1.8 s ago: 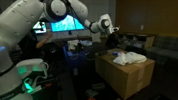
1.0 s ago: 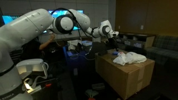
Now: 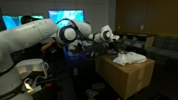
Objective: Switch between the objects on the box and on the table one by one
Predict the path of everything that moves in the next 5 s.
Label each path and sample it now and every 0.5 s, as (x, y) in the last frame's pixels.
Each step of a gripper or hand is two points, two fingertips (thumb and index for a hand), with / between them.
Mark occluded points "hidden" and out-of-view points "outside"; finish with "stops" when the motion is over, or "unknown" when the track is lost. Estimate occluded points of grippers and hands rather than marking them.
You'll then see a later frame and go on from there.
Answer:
blue sock: (116, 53) (116, 53) (116, 53) (116, 52) (118, 49) (115, 54) stops
human hand on the left: (53, 39)/(55, 40) (52, 39)/(54, 39) (51, 38)/(54, 39) outside outside outside outside (33, 31)/(36, 32) (35, 32)/(38, 33) (38, 33)/(41, 34) (42, 34)/(44, 35)
gripper: (119, 55)/(117, 52) (119, 55)/(117, 53) (119, 54)/(118, 53) (118, 53)/(116, 52) (119, 49)/(117, 49) (117, 50)/(117, 50) (115, 53)/(114, 53) (116, 55)/(111, 54) (112, 55)/(104, 54) (110, 53)/(102, 54) (114, 53)/(105, 55)

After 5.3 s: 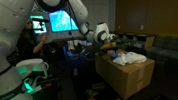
blue sock: (115, 55) (115, 55) (115, 55) (115, 55) (115, 56) (111, 55) (109, 56) (106, 59) (98, 64) (91, 69) (87, 70)
human hand on the left: (44, 35)/(46, 36) (45, 36)/(47, 37) (45, 36)/(48, 37) (44, 35)/(46, 36) (41, 34)/(44, 35) (38, 34)/(40, 35) (31, 32)/(34, 32) (26, 32)/(29, 33) (29, 39)/(33, 39) (31, 41)/(35, 41) (30, 43)/(34, 43)
gripper: (116, 53)/(107, 55) (117, 54)/(109, 56) (119, 55)/(111, 56) (118, 56)/(114, 57) (116, 56)/(115, 56) (111, 56)/(110, 56) (109, 56)/(108, 56) (107, 60)/(106, 60) (99, 65)/(97, 65) (90, 70)/(89, 69) (87, 71)/(86, 70)

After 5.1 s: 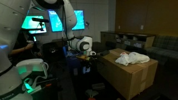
blue sock: (86, 70) (82, 73) (78, 79) stops
human hand on the left: (30, 43)/(33, 44) (30, 44)/(34, 45) (31, 44)/(34, 45) (30, 46)/(33, 46) (29, 48)/(32, 49) (29, 50)/(32, 50) (29, 51)/(32, 52) (29, 52)/(32, 53) (29, 51)/(32, 51) (28, 50)/(31, 50) (28, 47)/(32, 48)
gripper: (86, 71)/(85, 70) (82, 73)/(81, 73) (87, 74)/(83, 72) (91, 76)/(86, 73) (95, 80)/(90, 76) (98, 85)/(93, 80) (98, 87)/(94, 81) (98, 88)/(94, 82) (99, 91)/(95, 85) (99, 91)/(96, 85) (98, 89)/(96, 85)

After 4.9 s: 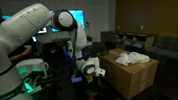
dark grey block: (98, 86) (97, 78) (95, 70) (95, 62) (102, 56) (109, 53) (114, 54) (116, 55) stops
human hand on the left: (28, 49)/(31, 49) (29, 43)/(33, 43) (31, 37)/(34, 37) (33, 31)/(36, 31) (41, 32)/(44, 32) (47, 33)/(50, 33) (50, 34)/(52, 35) (49, 34)/(51, 35) (47, 33)/(49, 33) (44, 32)/(47, 32) (44, 33)/(47, 33)
human hand on the right: (39, 54)/(39, 56) (42, 54)/(41, 56) (44, 54)/(44, 56) (46, 54)/(46, 56) (45, 54)/(45, 56) (45, 54)/(44, 57) (44, 54)/(44, 57) (45, 54)/(45, 57) (46, 54)/(45, 56) stops
gripper: (99, 89)/(96, 86) (96, 87)/(93, 83) (92, 78)/(90, 75) (95, 63)/(93, 62) (105, 54)/(101, 54) (115, 54)/(111, 54) (118, 55)/(114, 55) (120, 55)/(115, 56) (122, 51)/(114, 52) (117, 48)/(110, 49) (111, 50)/(105, 50)

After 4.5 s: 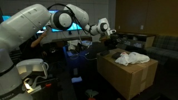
black block: (105, 53) (105, 53) (105, 53) (105, 54) (105, 54) (104, 53) (101, 50) (95, 49) (87, 52) (83, 58) (81, 64)
human hand on the left: (44, 32)/(47, 32) (44, 33)/(47, 34) (44, 35)/(47, 35) (44, 36)/(47, 36) (44, 34)/(46, 34) (42, 32)/(44, 32) (37, 31)/(40, 31) (33, 32)/(36, 32) (31, 35)/(34, 35) (33, 40)/(36, 41) (36, 43)/(38, 43)
human hand on the right: (46, 53)/(46, 56) (46, 53)/(46, 55) (46, 53)/(45, 55) (46, 53)/(45, 55) (46, 53)/(46, 55) (46, 53)/(46, 56) (46, 53)/(46, 55) (45, 53)/(44, 55) (39, 54)/(39, 57) (33, 56)/(33, 58) outside
gripper: (116, 48)/(109, 49) (111, 50)/(105, 50) (110, 52)/(104, 52) (111, 54)/(105, 54) (109, 55)/(105, 54) (108, 54)/(104, 54) (105, 50)/(100, 50) (98, 49)/(94, 49) (90, 52)/(86, 52) (85, 60)/(82, 59) (85, 65)/(81, 65)

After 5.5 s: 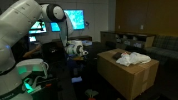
black block: (81, 68) (82, 69) (83, 70) (84, 72) stops
human hand on the left: (38, 45)/(40, 45) (39, 46)/(41, 46) (39, 46)/(41, 46) (37, 45)/(39, 45) (32, 42)/(35, 42) (31, 42)/(34, 42) (31, 43)/(34, 43) (33, 45)/(35, 44) (34, 45)/(37, 45) (35, 46)/(37, 46) (35, 47)/(38, 46)
gripper: (84, 68)/(81, 67) (86, 69)/(82, 69) (87, 69)/(83, 69) (88, 69)/(82, 68) (85, 67)/(79, 67) (78, 65)/(72, 65) (75, 65)/(69, 65) (74, 66)/(68, 67) (75, 68)/(69, 68) (77, 68)/(71, 68) (78, 69)/(72, 69)

